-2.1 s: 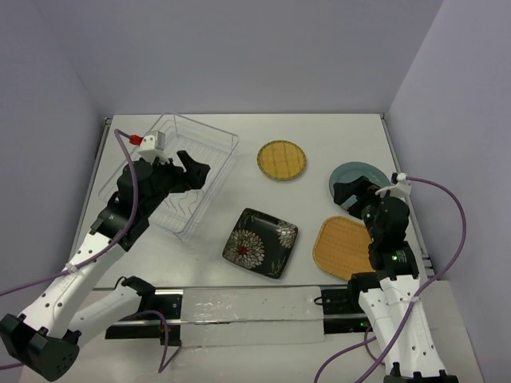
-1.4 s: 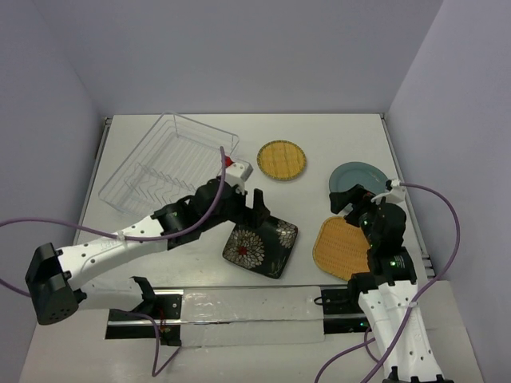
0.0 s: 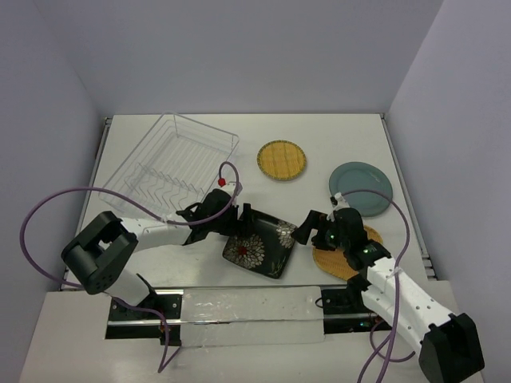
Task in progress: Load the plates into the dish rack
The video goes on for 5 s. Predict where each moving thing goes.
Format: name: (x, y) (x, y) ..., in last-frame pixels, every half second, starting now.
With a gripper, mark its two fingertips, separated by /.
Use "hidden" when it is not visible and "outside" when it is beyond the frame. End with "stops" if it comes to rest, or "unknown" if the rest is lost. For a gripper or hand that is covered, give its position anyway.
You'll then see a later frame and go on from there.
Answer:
black square floral plate: (260, 243) (260, 243) (259, 242) (260, 241) (261, 240) (264, 241) (271, 242) (264, 214) (243, 152) (169, 120) (117, 153)
robot's left gripper: (234, 227)/(255, 231) (239, 227)/(258, 229) (239, 228)/(256, 229) (239, 230)/(243, 230) (241, 228)/(243, 228) (243, 232)/(246, 232) (251, 227)/(253, 227) (252, 200)/(253, 200) (226, 134)/(227, 134) (155, 93)/(156, 94) (106, 124)/(107, 124)
robot's right gripper: (292, 234)/(311, 238) (286, 243)/(294, 245) (288, 241)/(288, 241) (289, 239)/(289, 239) (289, 238)/(289, 238) (291, 237)/(291, 237) (284, 225)/(299, 231) (296, 206)/(315, 210) (322, 185)/(346, 193) (327, 179)/(353, 188) (324, 180)/(351, 188)

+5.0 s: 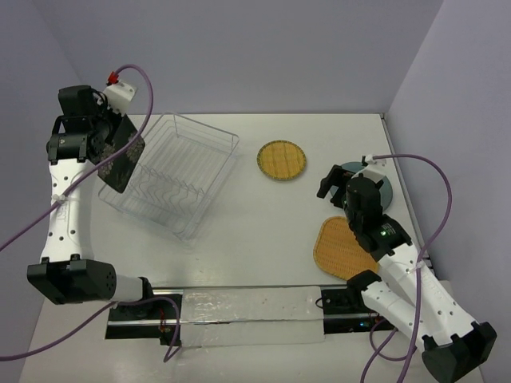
black square floral plate: (117, 153) (123, 160) (130, 161) (137, 162) (139, 165) (138, 170) (137, 173) (135, 172) stops
robot's left gripper: (106, 124)/(107, 124) (114, 133)/(114, 134) (118, 132)/(118, 133) (126, 136)/(127, 136) (128, 139)/(128, 139) (125, 143)/(125, 143) (128, 147)/(132, 149) (109, 117)/(136, 133) (158, 63)/(190, 65) (244, 123)/(267, 122) (259, 157)/(280, 151)
robot's right gripper: (324, 180)/(351, 188) (330, 175)/(357, 185) (329, 174)/(356, 185) (333, 173)/(359, 185) (335, 174)/(361, 186) (336, 174)/(361, 187) (335, 175)/(361, 188) (335, 175)/(361, 188) (327, 168)/(353, 180) (301, 161)/(323, 172) (315, 161)/(335, 174)

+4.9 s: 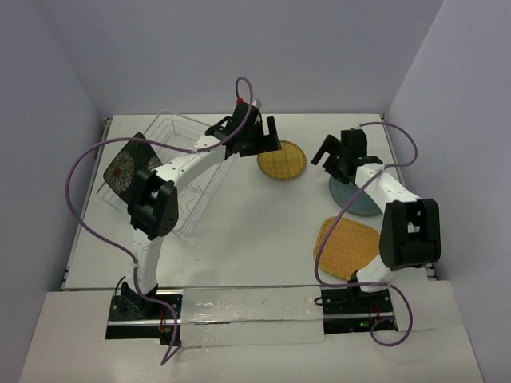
round yellow woven plate: (281, 160) (281, 160) (281, 160) (281, 160) (287, 157) (287, 159) (286, 137) (202, 107) (155, 145) (150, 174) (144, 173)
robot's left gripper: (257, 152)/(279, 147) (254, 166)/(273, 158) (253, 167)/(270, 159) (254, 166)/(268, 159) (263, 163)/(266, 161) (268, 157)/(268, 157) (266, 128)/(266, 128) (194, 95)/(194, 95) (141, 132)/(141, 132) (143, 159)/(143, 159) (134, 158)/(134, 158)
robot's right gripper: (312, 162)/(332, 175) (308, 154)/(328, 167) (292, 154)/(312, 165) (294, 154)/(313, 165) (295, 154)/(314, 165) (302, 156)/(322, 169) (330, 135)/(352, 149) (341, 145)/(365, 159) (341, 148)/(365, 161) (342, 149)/(367, 162) (344, 151)/(368, 164)

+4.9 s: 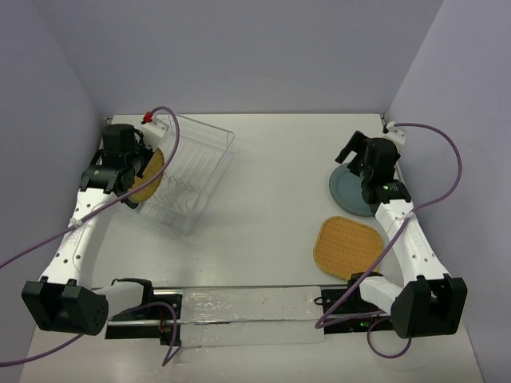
round yellow woven plate: (145, 175) (138, 158) (141, 173) (144, 180) (141, 185) stops
robot's left gripper: (136, 158)/(136, 158) (128, 140)/(128, 140) (134, 155)/(134, 155) (138, 161)/(138, 161) (133, 156)/(142, 162) (114, 128)/(144, 141) (190, 78)/(218, 87) (235, 118)/(257, 126) (243, 122)/(263, 131) (246, 119)/(265, 129) (249, 126)/(267, 137)
robot's right gripper: (343, 151)/(368, 164) (344, 152)/(368, 165) (346, 152)/(370, 166) (348, 154)/(372, 168) (349, 154)/(373, 168) (350, 155)/(373, 170) (373, 180)/(390, 201) (377, 199)/(389, 223) (375, 196)/(385, 218) (378, 194)/(385, 213) (380, 190)/(386, 209)

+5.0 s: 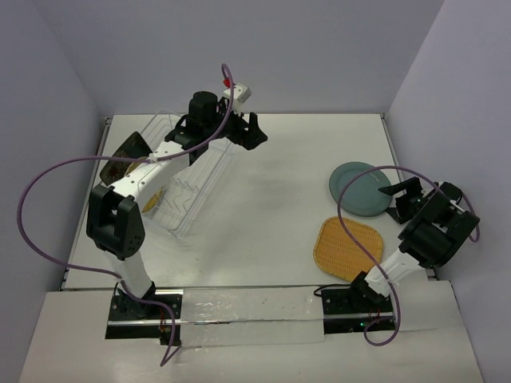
round teal plate: (361, 189) (360, 189) (358, 186) (350, 179) (345, 165) (329, 149) (311, 142) (301, 147) (278, 136) (217, 130) (167, 147)
robot's left gripper: (249, 126)/(267, 137) (253, 132)/(269, 144) (253, 133)/(270, 145) (256, 135)/(272, 146) (260, 137)/(275, 144) (271, 139)/(285, 141) (279, 141)/(290, 143) (285, 144)/(285, 144) (269, 141)/(270, 141) (203, 120)/(205, 121) (151, 143)/(153, 144)
robot's right gripper: (380, 190)/(386, 209) (379, 195)/(383, 206) (379, 201)/(380, 204) (374, 189)/(375, 191) (367, 168)/(368, 169) (356, 154)/(356, 155) (342, 147)/(342, 148) (334, 149)/(334, 149) (332, 141)/(338, 147) (343, 146)/(362, 152) (343, 155)/(362, 163)

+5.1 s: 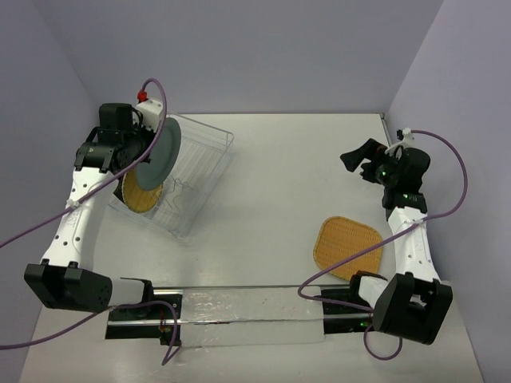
round teal plate: (158, 154) (152, 161) (152, 169) (154, 171) (155, 174) stops
orange square wicker plate: (348, 249) (348, 249) (348, 249) (348, 249) (348, 249) (348, 249) (348, 249) (348, 249) (348, 249) (342, 250) (336, 250)
robot's left gripper: (147, 147)/(150, 148) (141, 155)/(144, 155) (143, 162)/(145, 163) (145, 165)/(147, 166) (146, 165)/(148, 166) (145, 173)/(149, 174) (133, 165)/(154, 172) (132, 112)/(165, 120) (226, 127)/(250, 135) (263, 151)/(283, 160) (288, 208)/(304, 214)
robot's right gripper: (342, 155)/(362, 164) (342, 157)/(360, 166) (342, 157)/(361, 166) (343, 157)/(362, 166) (343, 158)/(362, 167) (343, 158)/(363, 167) (344, 158)/(363, 167) (362, 165)/(382, 182) (385, 215)/(394, 240) (371, 221)/(379, 246) (362, 220)/(369, 244)

